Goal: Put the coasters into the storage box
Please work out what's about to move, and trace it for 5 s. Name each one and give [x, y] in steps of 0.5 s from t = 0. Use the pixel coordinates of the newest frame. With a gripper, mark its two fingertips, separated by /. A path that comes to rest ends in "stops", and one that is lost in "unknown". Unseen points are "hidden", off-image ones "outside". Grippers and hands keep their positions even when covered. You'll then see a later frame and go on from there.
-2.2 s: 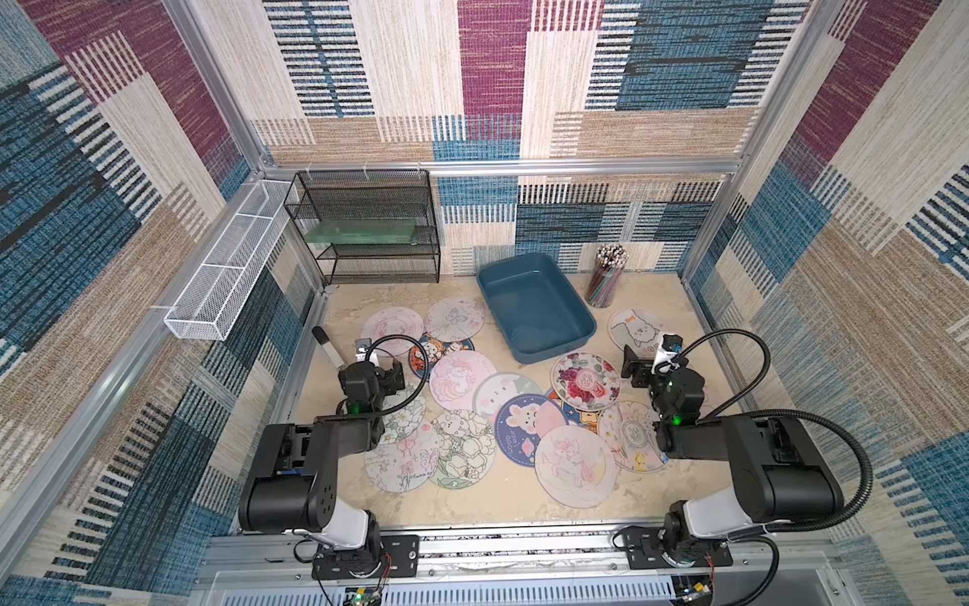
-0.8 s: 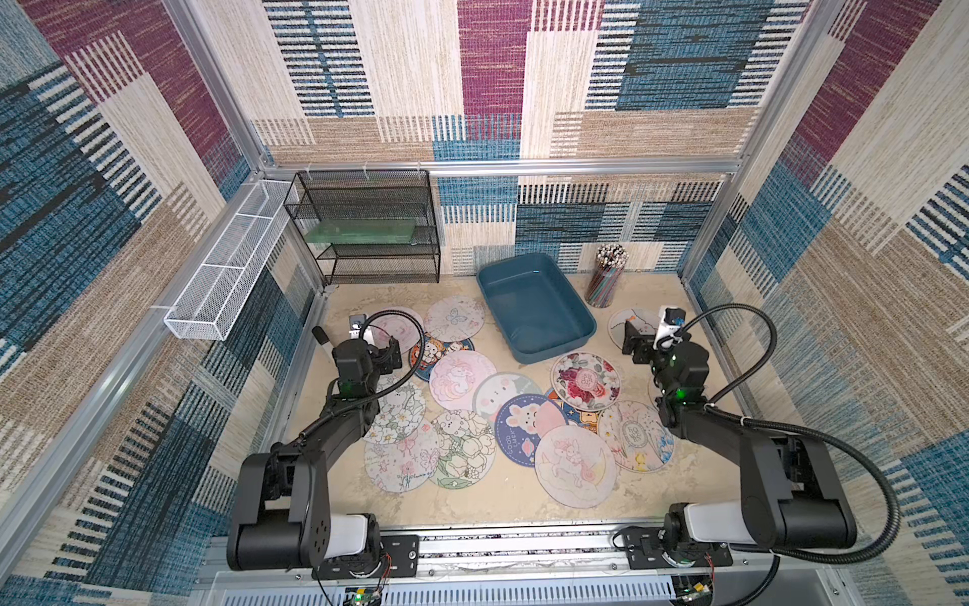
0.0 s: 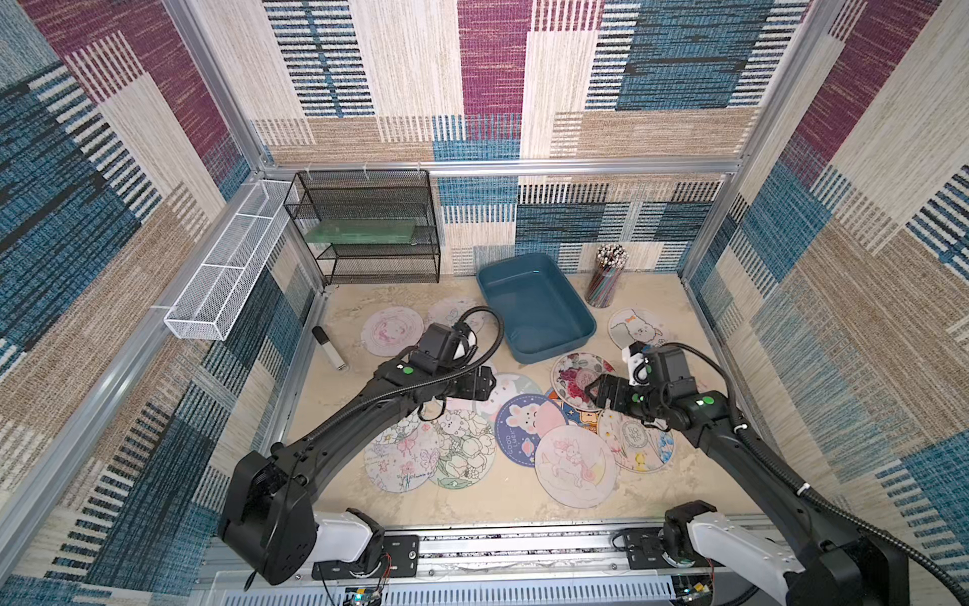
pale pink round coaster: [575, 465] [575, 465] [575, 465] [575, 465] [573, 464] [571, 463] [569, 462] [571, 462] [563, 439] [555, 399] [554, 332]
robot's left gripper: [462, 379]/[493, 382] [516, 425]/[544, 429] [527, 449]/[553, 454] [533, 445]/[554, 450] [534, 448]/[551, 452] [535, 450]/[552, 453] [537, 451]/[552, 454] [541, 452]/[554, 455] [552, 445]/[552, 445] [552, 395]/[552, 395] [552, 327]/[552, 327]
robot's right gripper: [586, 390]/[617, 400] [583, 442]/[615, 459] [591, 465]/[626, 487] [589, 464]/[620, 483] [587, 463]/[617, 482] [585, 461]/[613, 479] [583, 460]/[610, 476] [582, 459]/[610, 475] [582, 452]/[616, 470] [582, 425]/[613, 441] [582, 422]/[613, 438]

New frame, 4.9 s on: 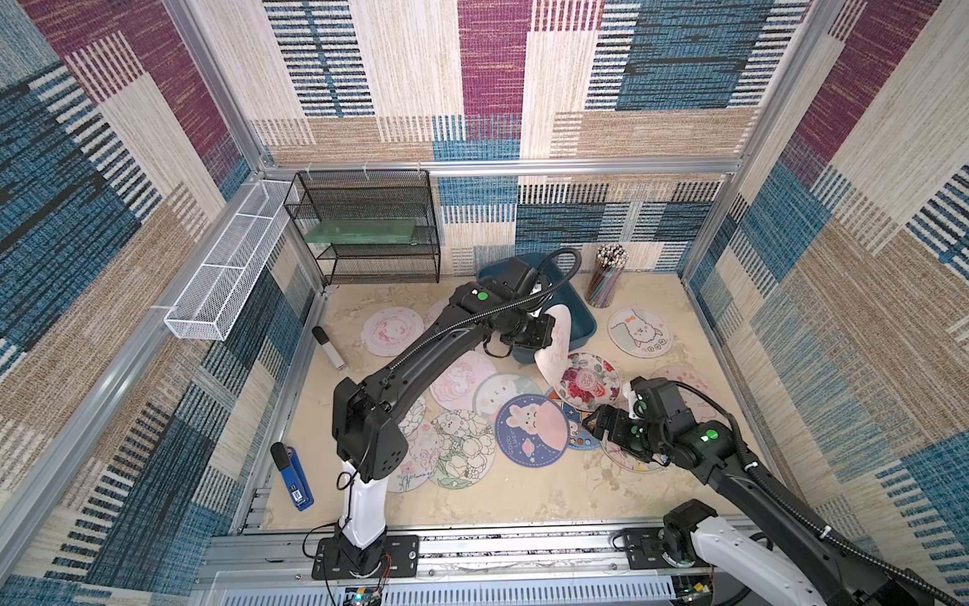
pale pink round coaster: [553, 345] [554, 305] [539, 319] [531, 324] stops
robot's left gripper: [551, 342]/[551, 342] [560, 299]/[560, 299] [543, 312]/[544, 312] [520, 316]/[521, 316] [510, 310]/[530, 309] [503, 298]/[528, 298] [490, 329]/[516, 330] [493, 392]/[515, 394] [499, 406]/[516, 408] [498, 413]/[514, 415] [500, 414]/[513, 416]
robot's right gripper: [583, 423]/[614, 439] [574, 419]/[604, 436] [571, 417]/[601, 434] [569, 415]/[599, 431] [566, 414]/[596, 430] [565, 412]/[595, 427] [559, 414]/[590, 425] [551, 438]/[582, 446] [544, 448]/[573, 455] stops

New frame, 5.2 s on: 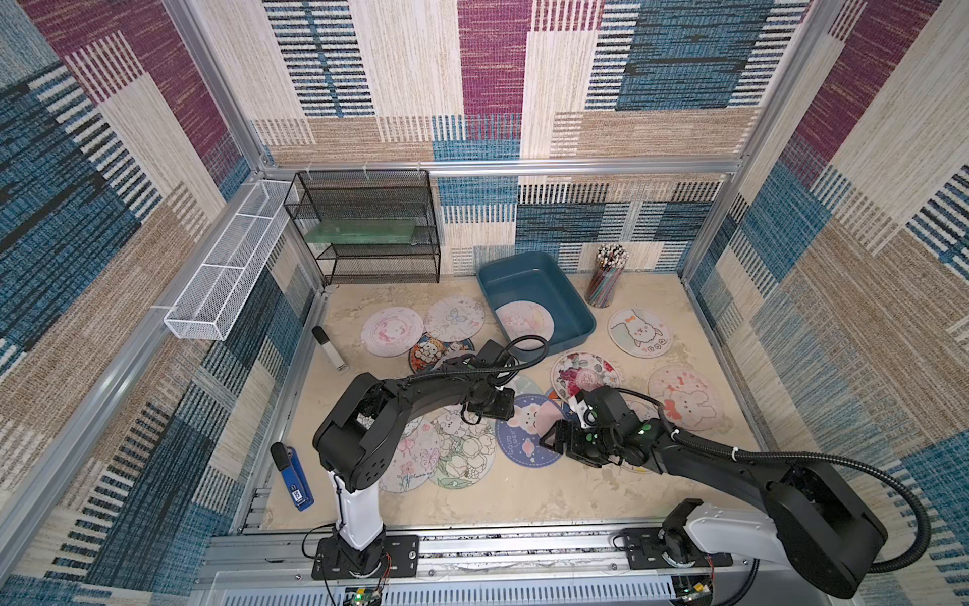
dark blue bunny coaster: [531, 430] [531, 430] [531, 430] [530, 429] [537, 418] [549, 393] [543, 330] [537, 296] [535, 299] [538, 313] [538, 315]
robot's left gripper: [500, 414]/[513, 416] [501, 414]/[514, 417] [501, 414]/[514, 417] [501, 414]/[514, 417] [499, 413]/[514, 416] [479, 389]/[504, 390] [457, 400]/[483, 399] [452, 405]/[479, 403] [447, 404]/[474, 402] stops
robot's right gripper: [541, 443]/[567, 453] [543, 439]/[566, 451] [543, 438]/[563, 449] [545, 439]/[555, 445] [549, 435]/[552, 437] [552, 396]/[555, 397] [546, 328]/[550, 329] [531, 288]/[534, 289] [543, 304]/[546, 305] [549, 315]/[558, 320] [545, 310]/[566, 322]

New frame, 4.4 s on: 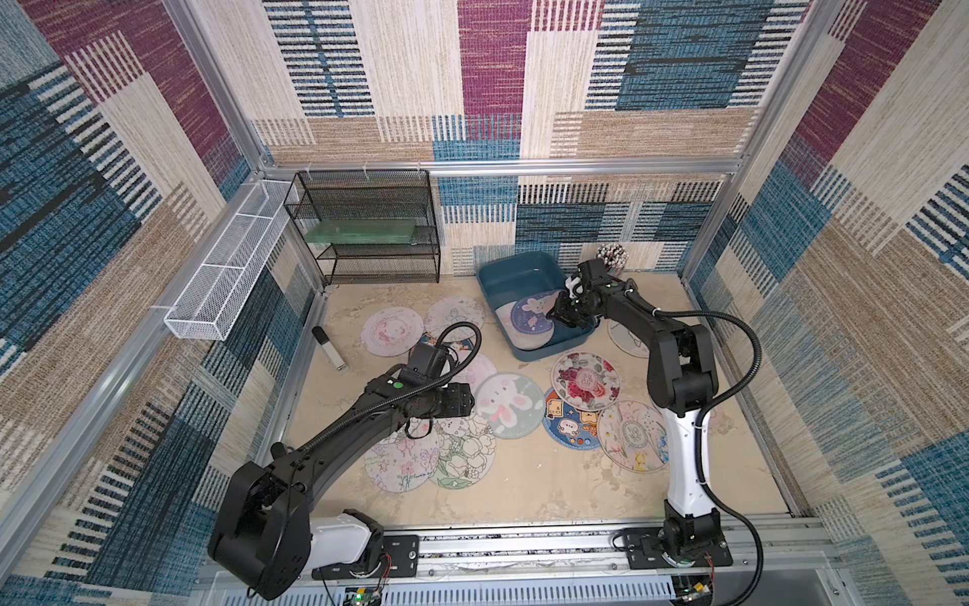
green and white floral coaster: [459, 448] [459, 448] [459, 448] [459, 448] [459, 448] [459, 448] [459, 450] [459, 451] [459, 476] stops
robot's left gripper: [445, 404]/[473, 402] [445, 403]/[472, 401] [436, 413]/[464, 409] [424, 435]/[453, 429] [423, 435]/[449, 429] [432, 410]/[455, 407] [440, 406]/[459, 406] [448, 416]/[467, 416] [472, 438]/[492, 438] [445, 440]/[472, 437] [410, 498]/[441, 485]
robot's right gripper: [548, 315]/[553, 318] [546, 310]/[565, 321] [538, 312]/[564, 324] [517, 342]/[545, 348] [487, 416]/[515, 414] [480, 431]/[509, 429] [480, 441]/[509, 442] [487, 435]/[517, 438] [494, 433]/[524, 436] [498, 441]/[529, 439] [493, 440]/[521, 434]

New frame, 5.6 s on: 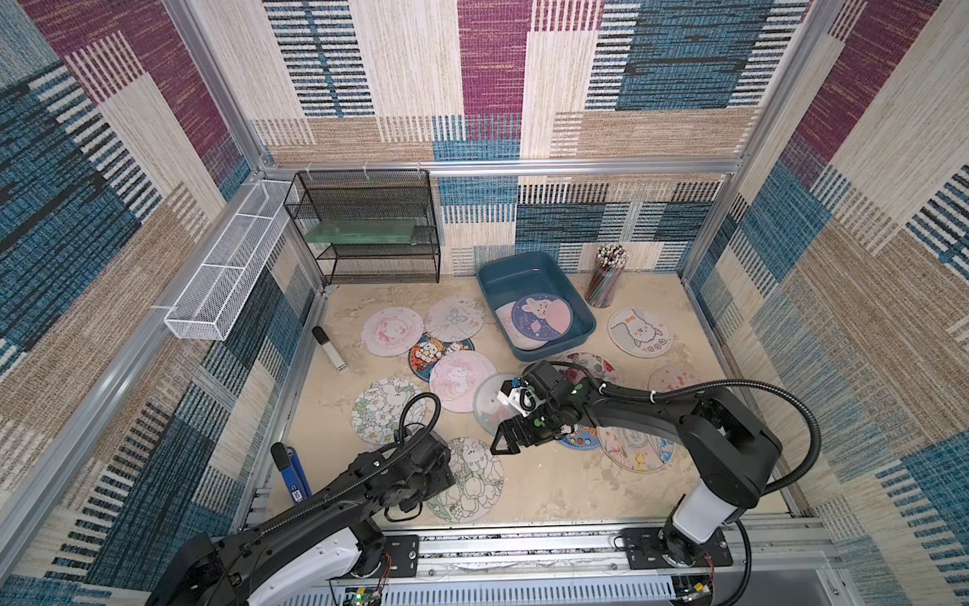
green and white floral coaster: [462, 479] [475, 471] [475, 471] [471, 470] [472, 467] [473, 465] [478, 429] [512, 359] [547, 306] [543, 311] [537, 319]
robot's left gripper: [423, 494]/[450, 478] [437, 487]/[463, 475] [437, 488]/[462, 478] [442, 488]/[465, 479] [445, 488]/[457, 483] [451, 484]/[452, 484] [473, 434]/[473, 434] [509, 355]/[509, 355] [552, 308]/[553, 308] [546, 309]/[546, 308] [519, 319]/[537, 318]
robot's right gripper: [492, 452]/[517, 443] [490, 455]/[513, 448] [490, 459]/[512, 451] [486, 462]/[507, 455] [488, 459]/[508, 453] [491, 457]/[512, 452] [512, 456]/[535, 454] [528, 457]/[554, 457] [532, 453]/[558, 455] stops

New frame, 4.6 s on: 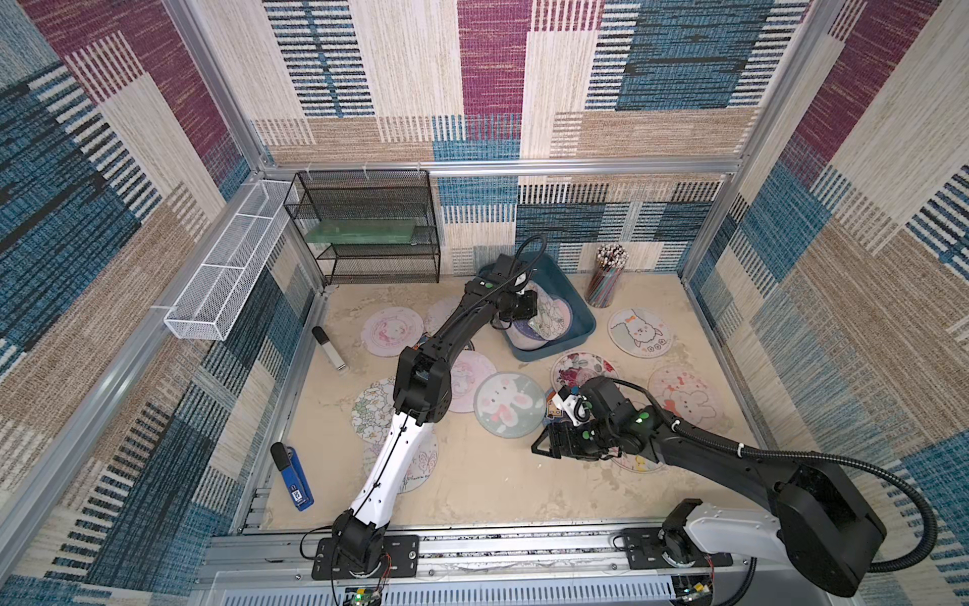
robot's left gripper: [538, 312]/[538, 312] [516, 318]/[537, 316] [508, 308]/[532, 307] [479, 365]/[502, 364] [477, 393]/[496, 391] [475, 397]/[494, 396] stops
robot's right gripper: [532, 450]/[559, 452] [530, 446]/[557, 449] [530, 430]/[557, 435] [534, 407]/[561, 410] [530, 403]/[555, 405] [528, 406]/[553, 407] [527, 406]/[551, 409] [523, 406]/[547, 409] [522, 404]/[544, 409] stops

